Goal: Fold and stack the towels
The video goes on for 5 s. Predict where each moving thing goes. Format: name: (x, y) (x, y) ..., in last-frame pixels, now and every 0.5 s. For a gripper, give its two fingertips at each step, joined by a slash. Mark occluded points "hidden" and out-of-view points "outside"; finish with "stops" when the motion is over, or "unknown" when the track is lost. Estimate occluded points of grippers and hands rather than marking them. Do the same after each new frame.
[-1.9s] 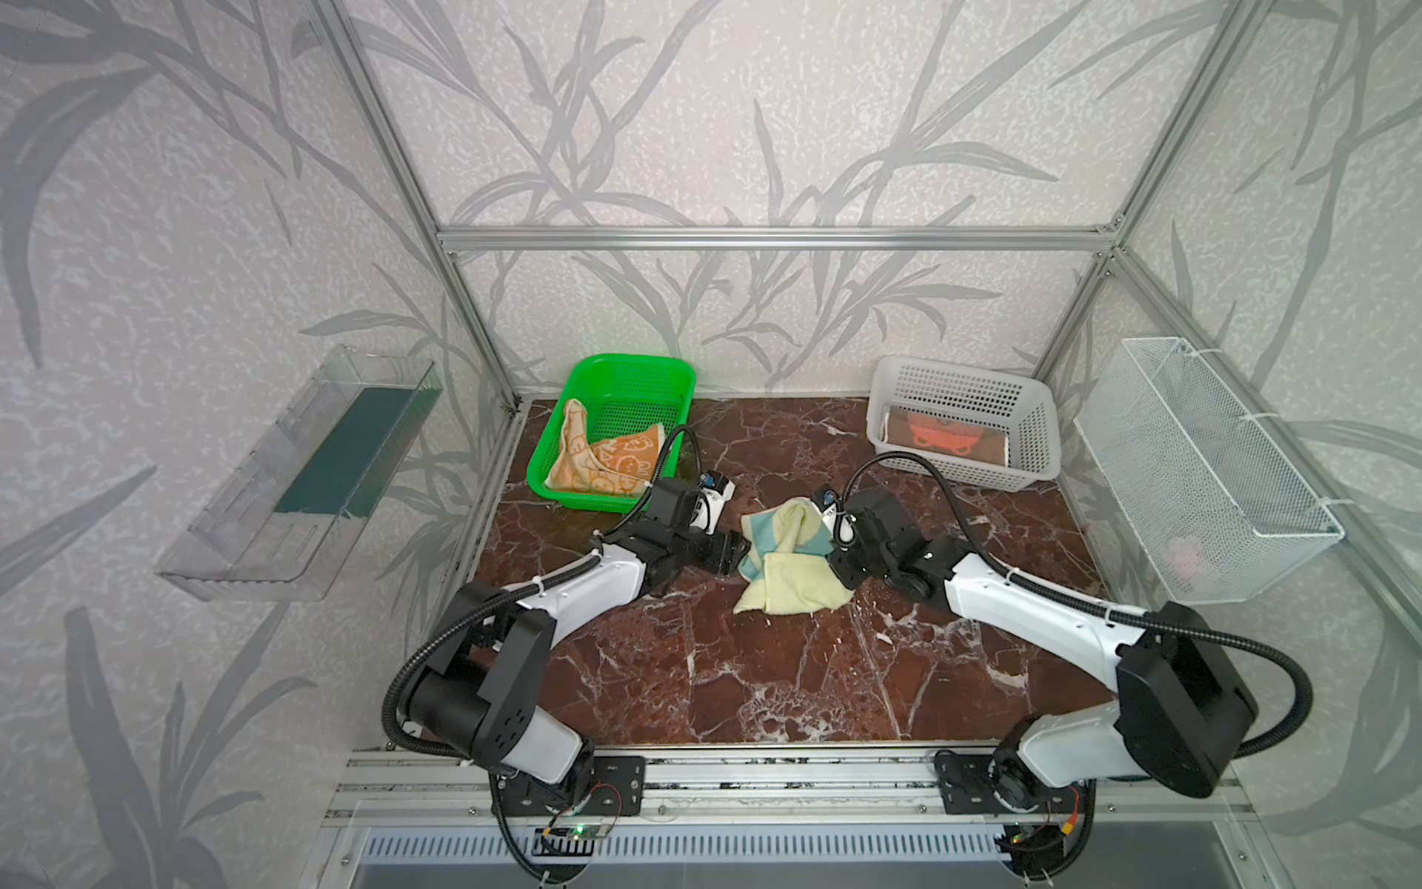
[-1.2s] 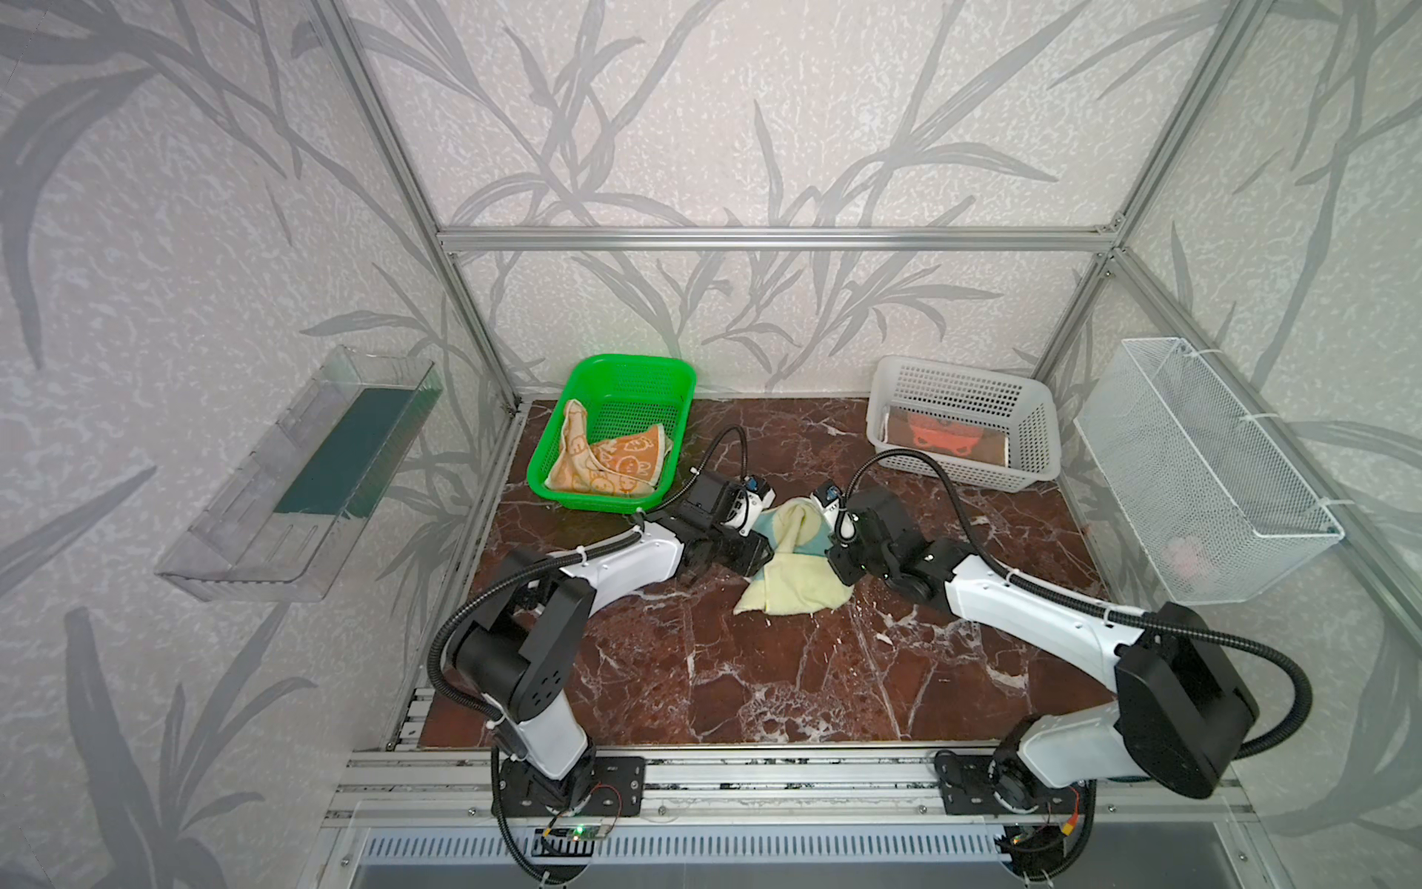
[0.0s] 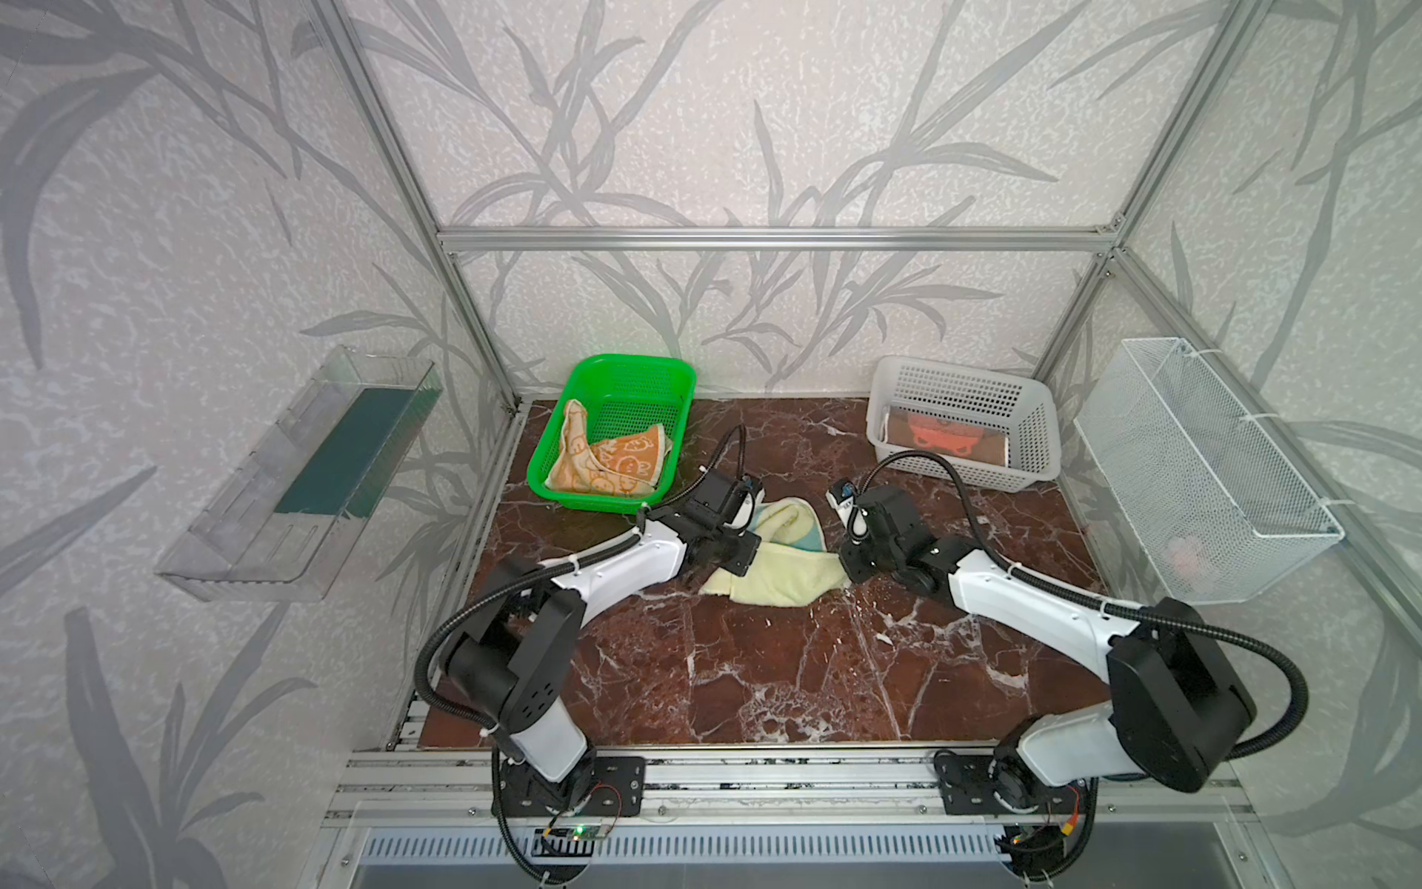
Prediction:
yellow and teal hippo towel: (778, 558) (759, 564) (746, 567) (741, 567) (742, 570) (745, 573) (743, 568) (740, 567) (737, 567) (730, 567) (725, 567)
robot's left gripper: (752, 547)/(752, 547) (723, 551)/(723, 551) (702, 550)/(702, 550) (702, 546)/(702, 546) (726, 556)/(726, 556) (738, 548)/(738, 548) (730, 537)/(730, 537) (717, 521)/(717, 521) (708, 516)/(708, 516) (698, 510)/(698, 510) (696, 510)/(696, 510)
robot's right gripper: (846, 540)/(848, 540) (822, 588)/(832, 580) (810, 576)/(822, 562) (801, 561)/(809, 542) (775, 560)/(777, 540) (742, 532)/(738, 510) (743, 554)/(738, 535) (762, 578)/(756, 562) (777, 587)/(773, 573) (787, 591)/(784, 580) (786, 588)/(784, 581)

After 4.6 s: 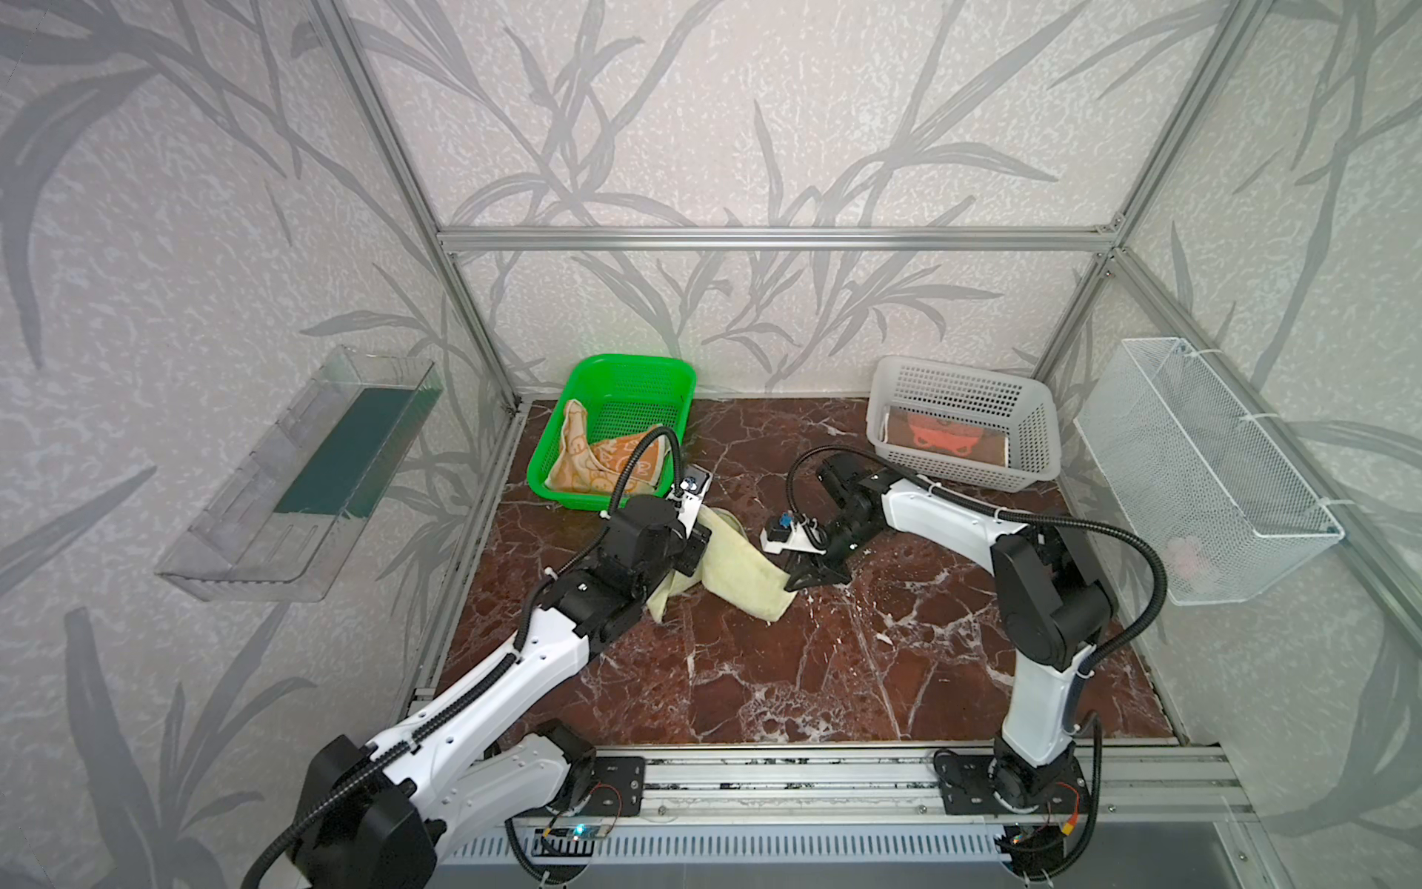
yellow and teal hippo towel: (726, 567) (724, 567) (722, 567) (730, 519) (770, 472) (788, 473) (778, 538) (770, 539) (766, 520) (764, 521) (764, 537)
robot's left gripper: (697, 510)/(698, 510) (695, 510)/(695, 510) (694, 509)/(694, 509) (697, 488)/(697, 488) (711, 405)/(711, 405) (688, 414)/(688, 414) (658, 463)/(658, 463) (684, 416)/(684, 416) (701, 401)/(701, 401) (709, 411)/(709, 411) (705, 448)/(705, 448)
robot's right gripper: (787, 590)/(784, 580) (788, 590)/(786, 583) (784, 580)/(784, 578) (813, 496)/(814, 495) (866, 399)/(867, 398) (899, 402)/(900, 400) (913, 431)/(915, 429) (868, 410)/(869, 408) (830, 407)/(831, 406) (827, 423)/(828, 422) (829, 469)/(830, 468)

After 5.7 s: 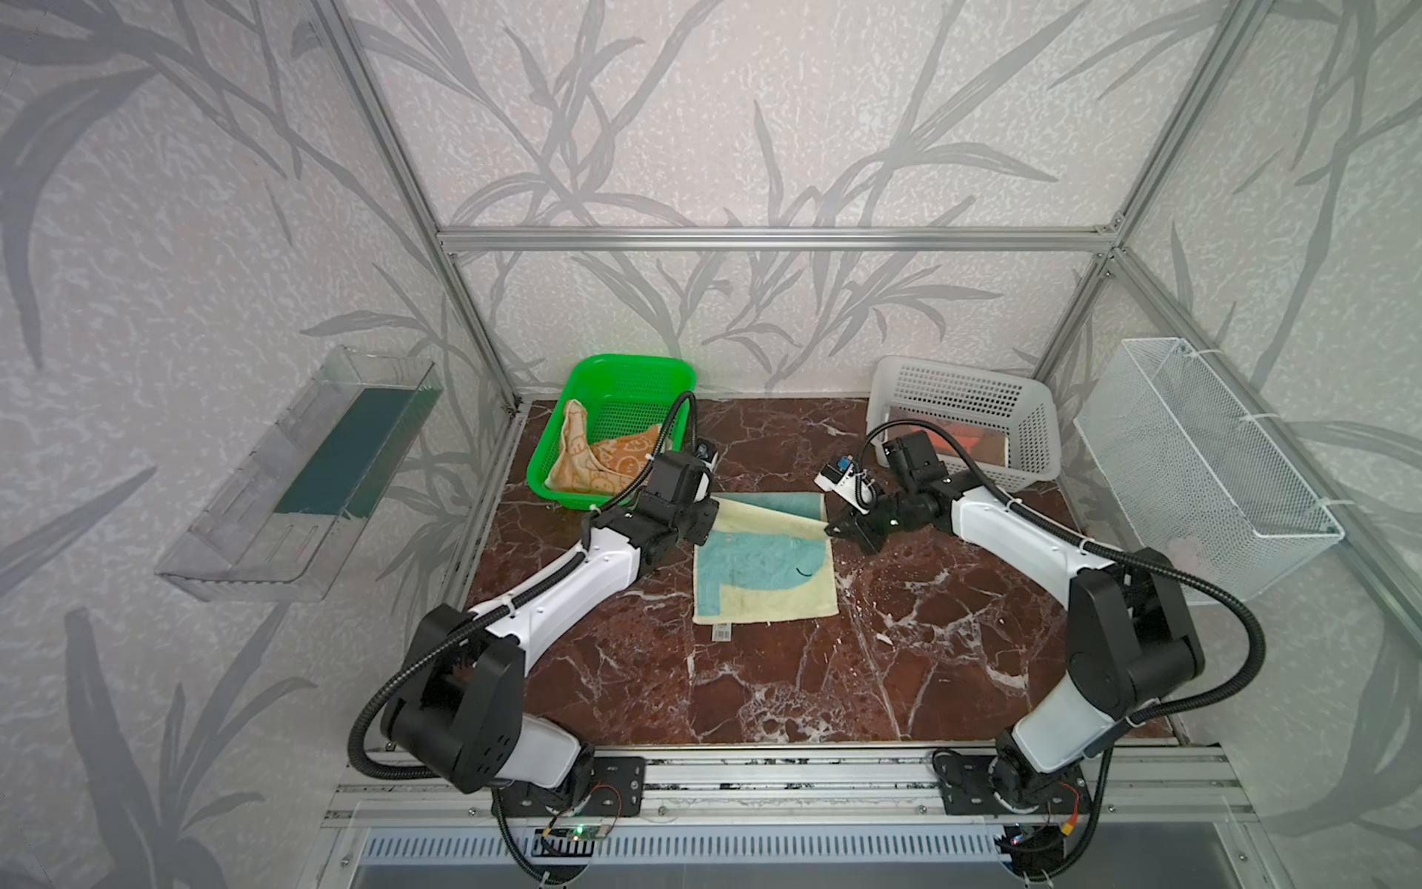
robot's left gripper: (699, 499)/(699, 499) (703, 534)/(703, 534) (701, 562)/(701, 562) (705, 579)/(705, 579) (694, 595)/(711, 598) (688, 590)/(710, 594) (680, 573)/(710, 577) (694, 501)/(725, 505) stops
robot's right gripper: (830, 531)/(830, 530) (838, 553)/(839, 552) (835, 582)/(836, 582) (835, 601)/(836, 600) (838, 608)/(845, 601) (846, 609)/(854, 600) (836, 582)/(846, 572) (815, 529)/(826, 519) (817, 502)/(829, 493) (815, 506)/(825, 498) (818, 507)/(821, 504)

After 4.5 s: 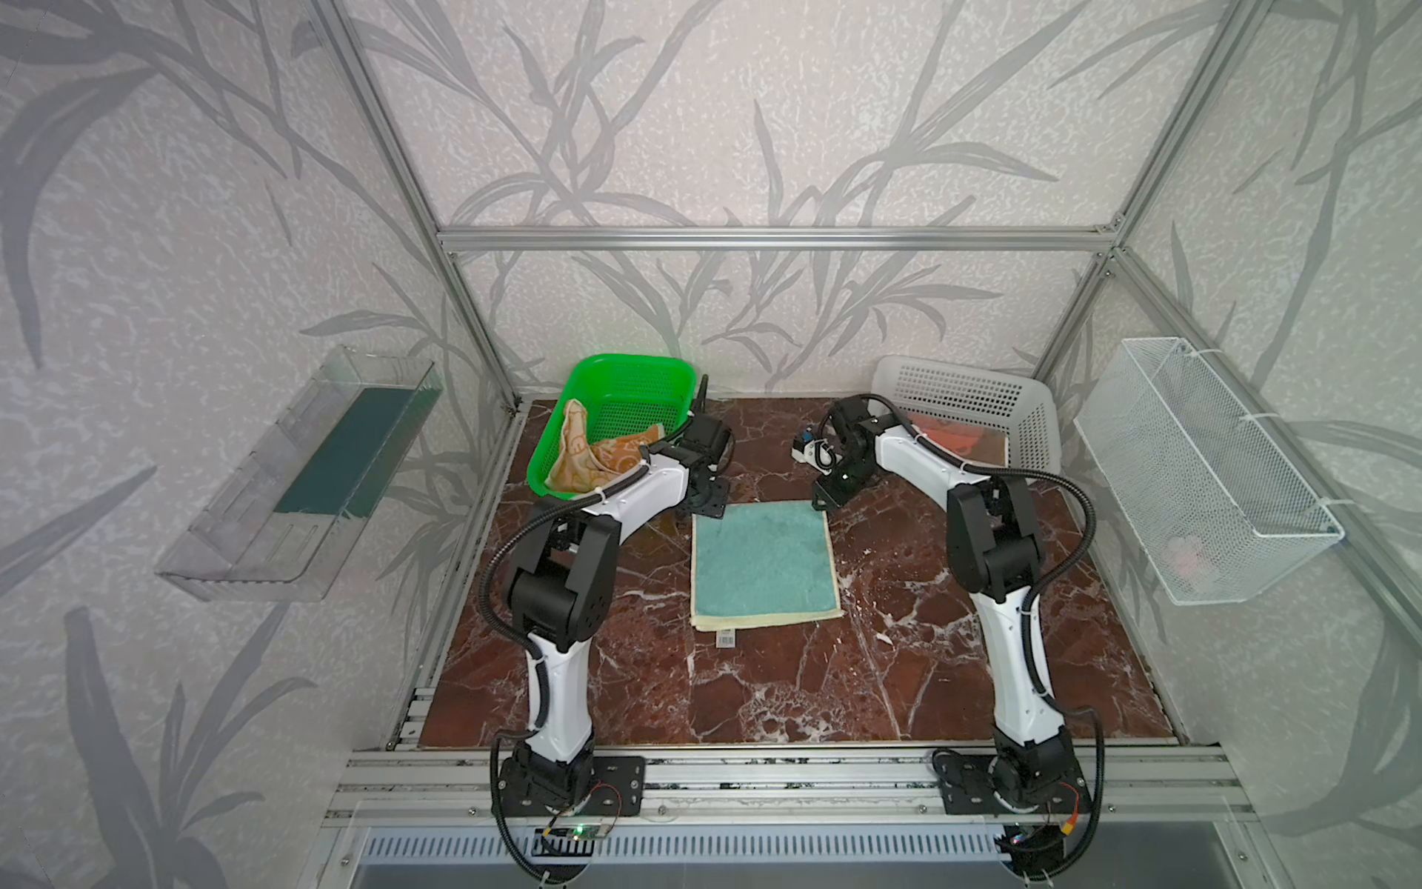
robot's left gripper: (695, 495)/(725, 502) (692, 494)/(723, 501) (698, 485)/(726, 492) (713, 487)/(734, 493) (725, 490)/(743, 497) (732, 494)/(748, 500) (743, 500)/(743, 500) (726, 504)/(726, 504) (714, 476)/(714, 476) (706, 491)/(706, 491) (710, 517)/(710, 517)
robot's right gripper: (815, 506)/(825, 498) (818, 507)/(821, 504) (833, 518)/(834, 517) (849, 517)/(850, 517) (850, 515)/(851, 515) (850, 515)/(851, 515) (848, 515)/(848, 515) (839, 503)/(840, 502) (835, 480)/(836, 480) (834, 499)/(835, 498) (841, 518)/(841, 518)

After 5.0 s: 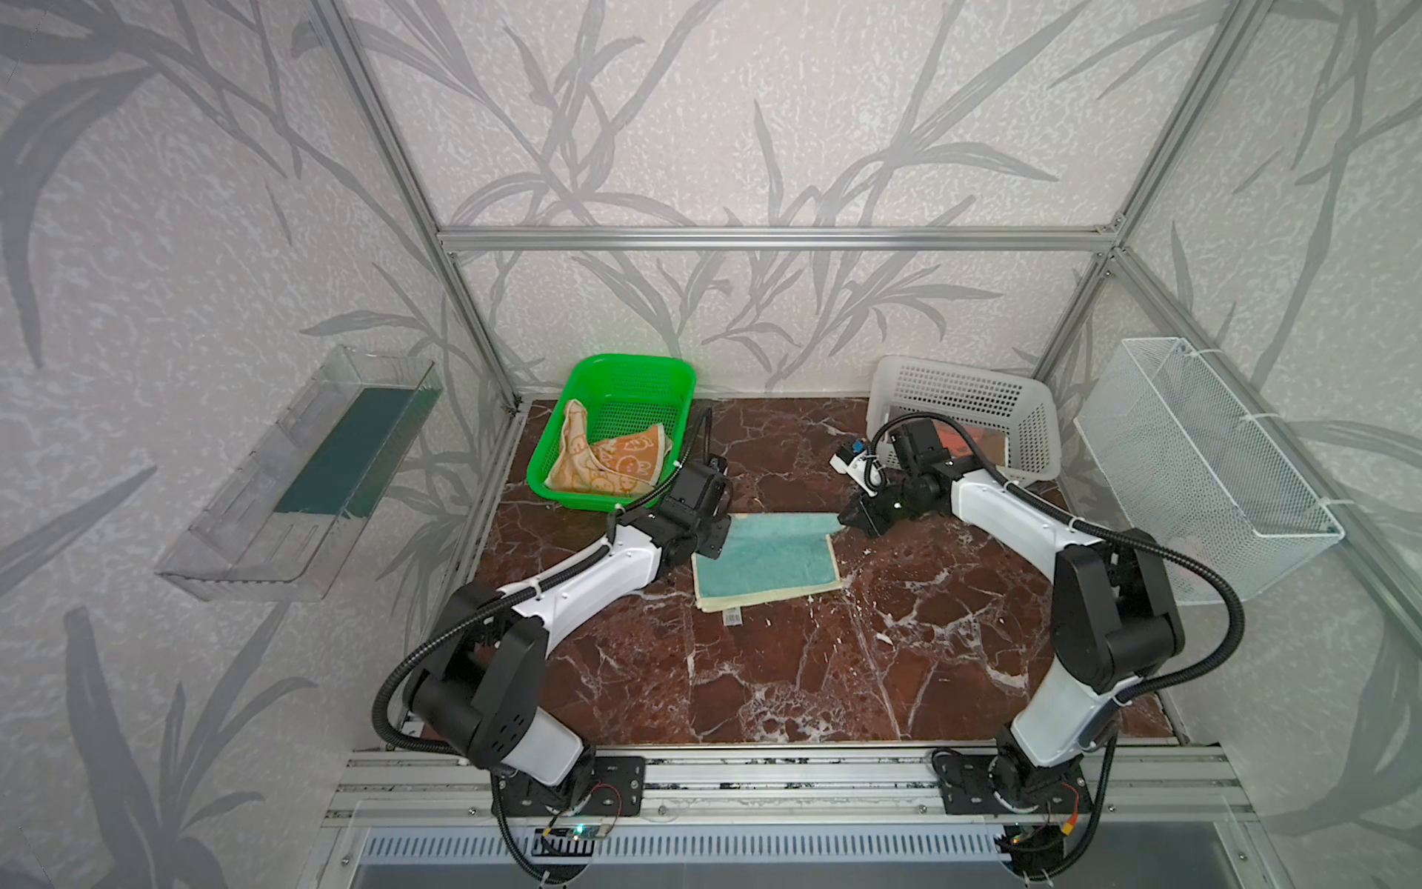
yellow and teal hippo towel: (767, 560) (766, 571) (768, 574) (771, 576) (771, 578) (771, 582) (772, 582) (773, 582) (773, 570) (774, 541) (775, 511)
robot's left gripper: (710, 519)/(710, 519) (710, 542)/(710, 542) (709, 560)/(709, 560) (714, 576)/(714, 576) (700, 583)/(723, 590) (698, 575)/(722, 581) (703, 591)/(727, 597) (705, 589)/(728, 594) (706, 593)/(728, 599) (707, 594)/(729, 599) (704, 574)/(740, 583)
robot's right gripper: (841, 520)/(842, 519) (844, 541)/(845, 541) (842, 555)/(843, 555) (841, 574)/(842, 574) (846, 594)/(854, 590) (845, 576)/(855, 572) (833, 572)/(851, 568) (822, 572)/(840, 569) (815, 574)/(830, 571) (811, 576)/(812, 576) (807, 528)/(809, 528)

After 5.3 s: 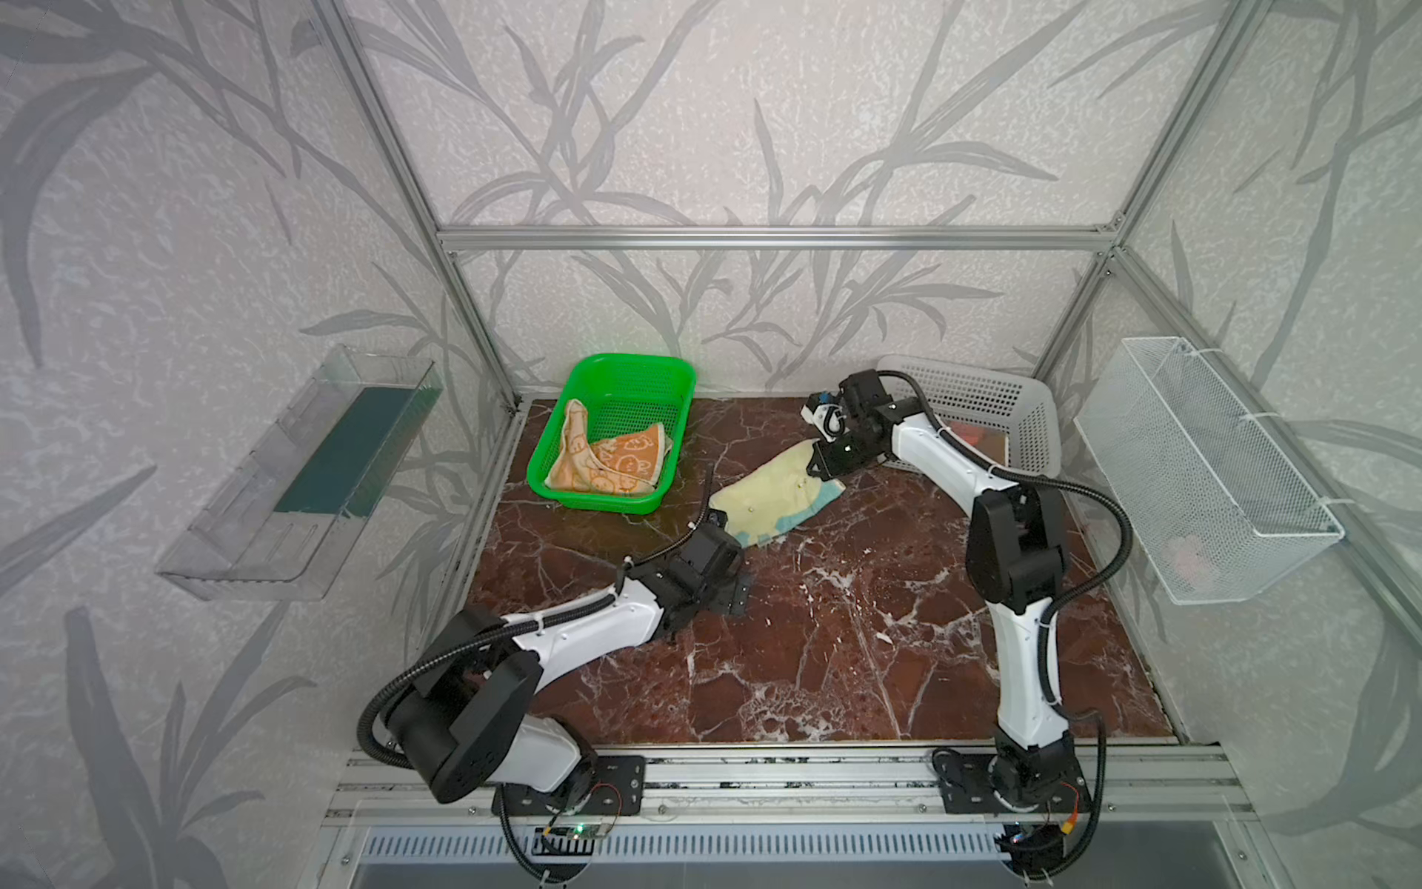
yellow and teal hippo towel: (775, 493) (809, 459) (842, 433) (864, 431) (887, 428) (886, 431) (862, 435) (835, 432) (841, 397) (862, 393) (875, 396)
white plastic basket: (962, 422) (963, 422) (966, 422) (978, 423) (989, 424) (984, 424) (962, 426) (929, 430) stops
folded brown and red towel: (946, 436) (948, 436) (951, 436) (962, 438) (973, 439) (969, 440) (945, 442) (913, 442) stops
robot's right gripper: (809, 471)/(811, 471) (837, 427)/(839, 426) (880, 410)/(881, 410) (919, 408)/(921, 408) (948, 422)/(949, 422) (911, 417)/(912, 417) (882, 430)/(884, 430) (847, 416)/(848, 416) (857, 370)/(859, 370) (899, 373)/(900, 373) (925, 400)/(926, 400)

